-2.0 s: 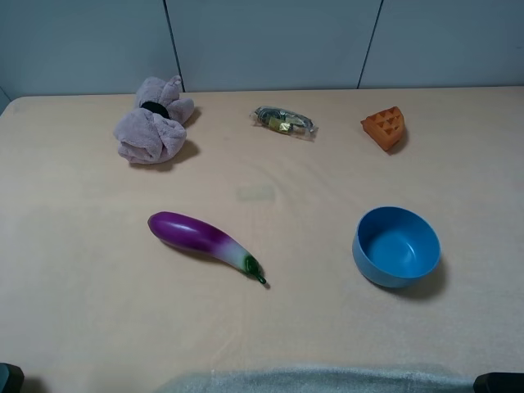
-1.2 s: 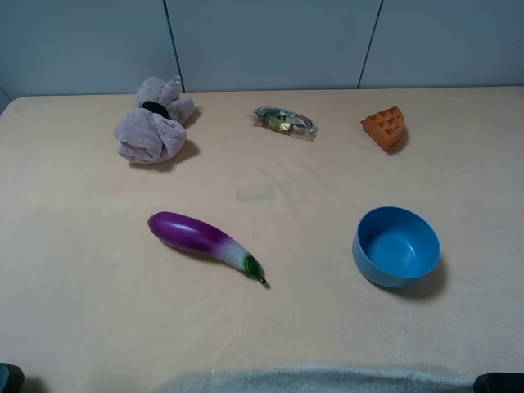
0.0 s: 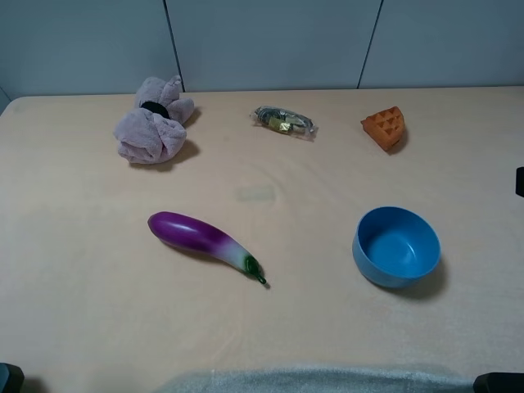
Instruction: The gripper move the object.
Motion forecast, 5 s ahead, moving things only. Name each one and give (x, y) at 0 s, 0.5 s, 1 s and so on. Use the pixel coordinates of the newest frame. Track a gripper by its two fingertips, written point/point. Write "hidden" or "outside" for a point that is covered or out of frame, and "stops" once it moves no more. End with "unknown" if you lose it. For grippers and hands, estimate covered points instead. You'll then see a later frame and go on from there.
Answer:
black robot gripper: (516, 188)/(517, 175) (502, 182)/(501, 170) (427, 179)/(423, 168) (348, 182)/(342, 171) (270, 203)/(265, 194) (227, 233)/(234, 223) (211, 252)/(230, 229) (195, 263)/(228, 222) (190, 265)/(227, 219) (193, 268)/(228, 223) (196, 264)/(226, 227)

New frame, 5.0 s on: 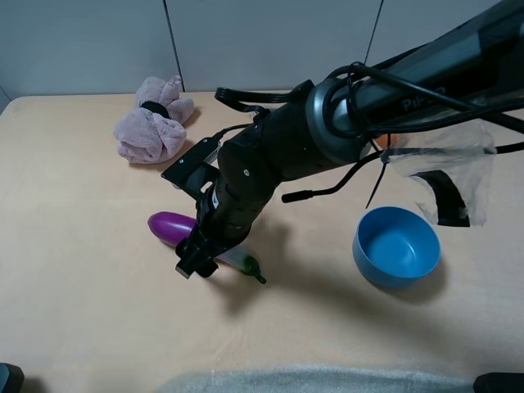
purple toy eggplant: (206, 241) (205, 239) (205, 238) (204, 232) (200, 211) (192, 184) (234, 138) (283, 106) (333, 89) (387, 78) (425, 72)
black robot gripper: (196, 264)/(226, 227) (200, 256)/(221, 230) (201, 253)/(219, 230) (200, 247)/(219, 224) (194, 231)/(217, 204) (186, 209)/(214, 180) (227, 159)/(259, 139) (274, 122)/(307, 110) (325, 103)/(357, 96) (378, 90)/(410, 86) (415, 84)/(447, 83)

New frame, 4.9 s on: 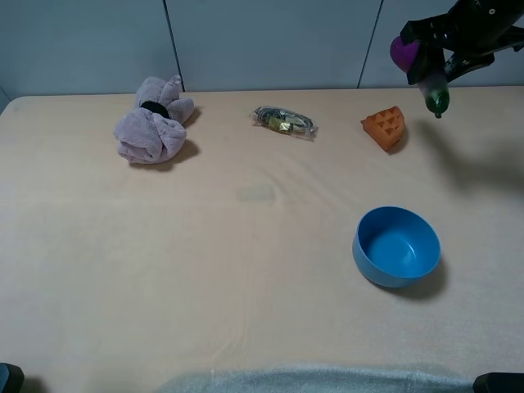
purple toy eggplant: (420, 72) (448, 75) (445, 93) (442, 111) (437, 127) (434, 136) (435, 138) stops
black robot gripper: (410, 84)/(443, 82) (436, 87)/(469, 87) (434, 103)/(465, 105) (432, 120)/(460, 122) (428, 136)/(454, 138) (425, 143)/(451, 145) (423, 143)/(453, 147) (419, 141)/(458, 145) (430, 120)/(478, 126) (453, 86)/(507, 91) (481, 67)/(518, 74)

